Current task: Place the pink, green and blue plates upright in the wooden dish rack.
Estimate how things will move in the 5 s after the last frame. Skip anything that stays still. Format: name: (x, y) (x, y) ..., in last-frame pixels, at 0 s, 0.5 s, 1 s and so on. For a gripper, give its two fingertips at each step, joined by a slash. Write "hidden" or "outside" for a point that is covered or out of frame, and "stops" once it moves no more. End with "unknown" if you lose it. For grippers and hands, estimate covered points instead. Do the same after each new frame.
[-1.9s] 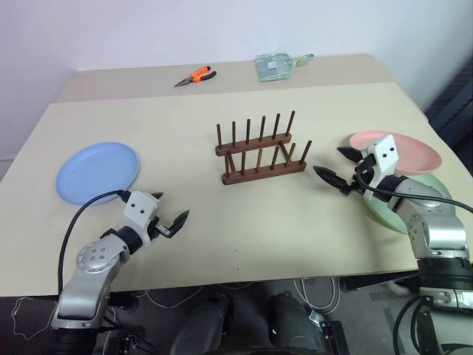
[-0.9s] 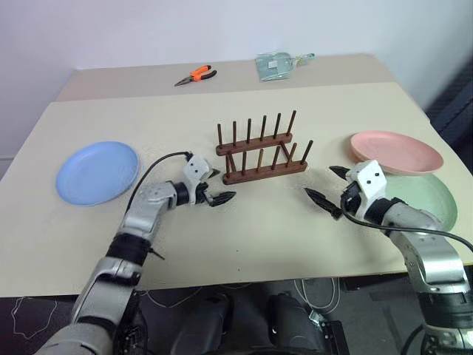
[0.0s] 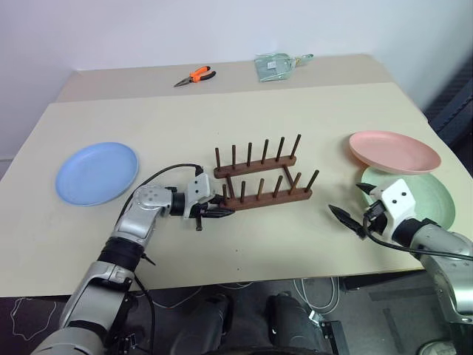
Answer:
wooden dish rack: (265, 176) (259, 181) (262, 170) (265, 158) stops
pink plate: (396, 152) (387, 150) (393, 153) (398, 156) (398, 153) (396, 149) (358, 78) (324, 97) (315, 117) (310, 125) (307, 130)
green plate: (409, 201) (402, 197) (407, 201) (411, 204) (412, 204) (412, 203) (411, 201) (413, 200) (413, 200) (414, 200) (415, 179)
left gripper: (226, 199)/(236, 212) (203, 207)/(208, 226) (213, 197)/(218, 209) (223, 187)/(229, 193) (231, 193)/(235, 199) (244, 202)/(248, 209) (237, 191)/(242, 197) (232, 188)/(237, 194) (234, 189)/(239, 196) (239, 191)/(243, 197) (239, 191)/(244, 198)
right gripper: (328, 205)/(355, 184) (324, 214)/(332, 204) (310, 204)/(319, 194) (296, 194)/(306, 183) (336, 189)/(348, 173) (386, 175)/(392, 165) (348, 108)/(353, 105) (314, 116)/(320, 115) (319, 150)/(331, 146) (339, 187)/(361, 179) (357, 190)/(380, 184)

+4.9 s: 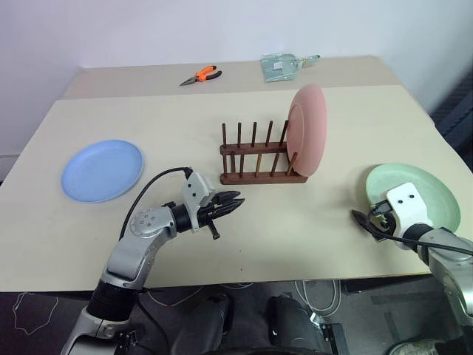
wooden dish rack: (266, 155) (266, 155) (264, 155) (261, 155) stops
pink plate: (307, 130) (308, 130) (306, 130) (301, 130) (296, 130) (295, 131) (295, 131) (295, 131) (297, 131) stops
green plate: (414, 200) (421, 94) (359, 69) (273, 97) (273, 93) (266, 97) (260, 119) (258, 133) (260, 133) stops
blue plate: (103, 170) (103, 170) (101, 171) (96, 173) (93, 175) (93, 175) (93, 175) (93, 175) (94, 173) (95, 172) (135, 97)
left gripper: (241, 192)/(245, 199) (233, 188)/(238, 194) (222, 182)/(227, 188) (214, 178)/(219, 183) (218, 184)/(224, 189) (219, 185)/(224, 190) (216, 183)/(226, 193) (190, 166)/(213, 182) (120, 178)/(133, 195) (75, 192)/(78, 200) (89, 106)/(94, 112)
right gripper: (351, 210)/(375, 203) (379, 110)/(401, 108) (339, 69)/(353, 68) (270, 75)/(273, 72) (266, 70)/(270, 67) (263, 68)/(267, 65) (258, 73)/(264, 72) (246, 64)/(271, 50) (216, 133)/(234, 96) (198, 187)/(205, 140) (202, 169)/(211, 122)

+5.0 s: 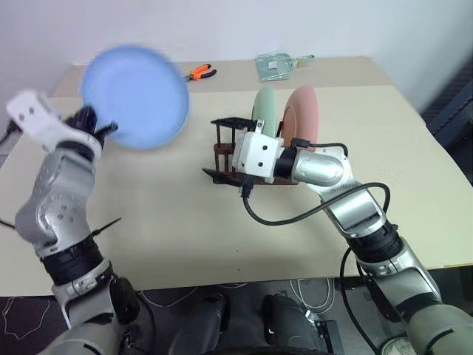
wooden dish rack: (258, 155) (255, 155) (251, 155) (249, 155) (248, 155) (247, 155) (249, 155) (251, 155) stops
pink plate: (299, 132) (296, 131) (290, 130) (288, 130) (285, 130) (284, 129) (287, 130) (289, 130) (289, 130) (292, 131) (294, 132)
blue plate: (135, 97) (192, 64) (198, 42) (209, 43) (211, 88) (212, 121) (214, 131) (216, 131) (216, 131) (218, 131) (220, 131)
left gripper: (89, 106)/(94, 112) (139, 64)/(143, 70) (60, 75)/(83, 70) (69, 121)/(100, 119) (138, 160)/(162, 166) (168, 176)/(189, 185) (172, 177)/(193, 187) (195, 183)/(213, 197) (209, 188)/(226, 204) (207, 188)/(224, 205) (182, 190)/(199, 204)
right gripper: (202, 169)/(211, 122) (204, 132)/(205, 104) (196, 100)/(199, 89) (198, 78)/(205, 72) (202, 99)/(205, 95) (197, 107)/(211, 107) (224, 110)/(243, 96) (269, 148)/(277, 135) (275, 165)/(277, 160) (274, 169)/(276, 165) (299, 177)/(301, 173)

